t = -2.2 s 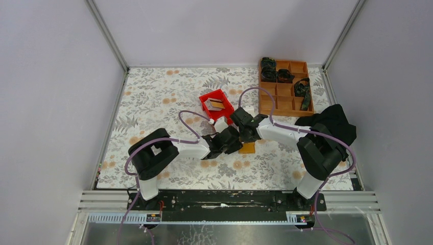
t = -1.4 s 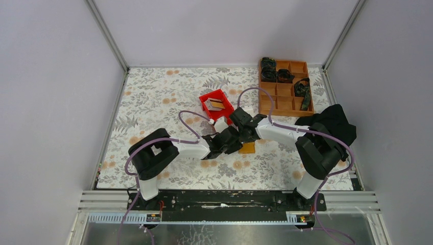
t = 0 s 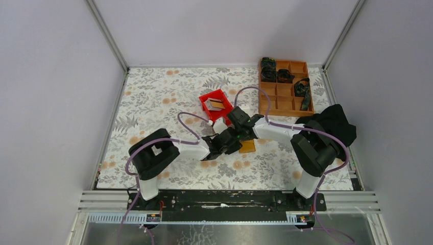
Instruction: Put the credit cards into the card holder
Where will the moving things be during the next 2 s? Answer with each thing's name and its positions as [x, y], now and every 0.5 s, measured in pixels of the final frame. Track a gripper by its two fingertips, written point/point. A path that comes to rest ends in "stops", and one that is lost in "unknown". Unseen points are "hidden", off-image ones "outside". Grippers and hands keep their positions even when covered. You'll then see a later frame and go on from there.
robot's left gripper: [237, 149]/[239, 148] [235, 147]/[239, 145] [218, 150]/[229, 148] [204, 141]/[218, 138] [188, 130]/[207, 125]
robot's right gripper: [242, 140]/[244, 140] [239, 138]/[244, 138] [235, 138]/[241, 137] [235, 126]/[245, 126] [252, 123]/[270, 125]

